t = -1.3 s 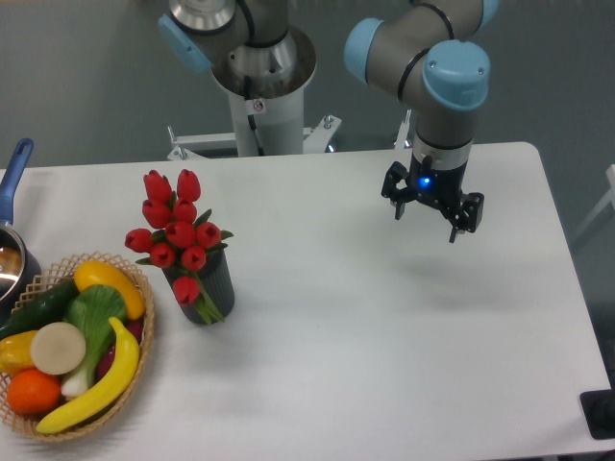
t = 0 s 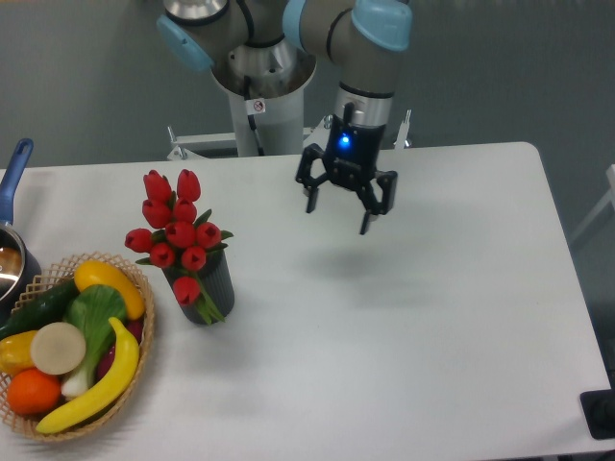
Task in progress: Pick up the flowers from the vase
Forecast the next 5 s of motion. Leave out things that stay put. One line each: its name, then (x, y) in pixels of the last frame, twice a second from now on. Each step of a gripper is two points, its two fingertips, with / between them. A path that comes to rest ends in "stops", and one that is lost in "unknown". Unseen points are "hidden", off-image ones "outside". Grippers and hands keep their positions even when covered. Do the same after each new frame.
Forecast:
red tulip bouquet: (180, 239) (180, 239) (180, 239) (179, 240) (177, 244) (174, 246) (183, 222) (193, 196) (210, 169) (228, 152) (310, 177)
gripper: (361, 230)/(312, 211) (293, 245)/(246, 212) (251, 247)/(209, 208) (225, 261)/(186, 218) (206, 264)/(173, 223) (185, 248)/(185, 248) (183, 229)/(183, 229) (196, 203)/(196, 203) (212, 184)/(212, 184) (224, 166)/(224, 166) (305, 195)/(305, 195)

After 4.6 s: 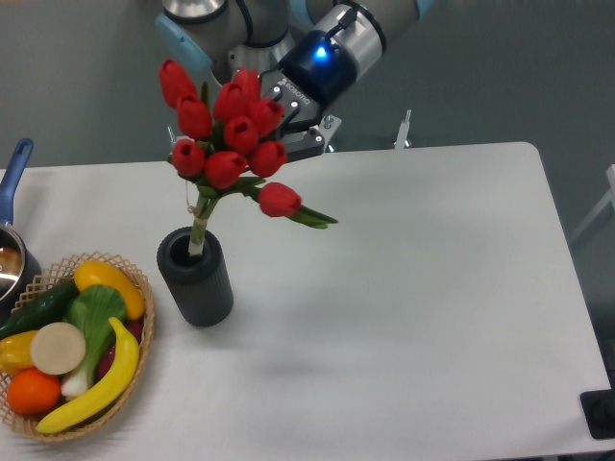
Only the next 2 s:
red tulip bouquet: (230, 150) (320, 181) (384, 219) (424, 251) (395, 287)
gripper: (228, 166)/(228, 166) (316, 200)/(316, 200) (395, 229)/(395, 229) (421, 246)/(421, 246) (405, 267)/(403, 266)

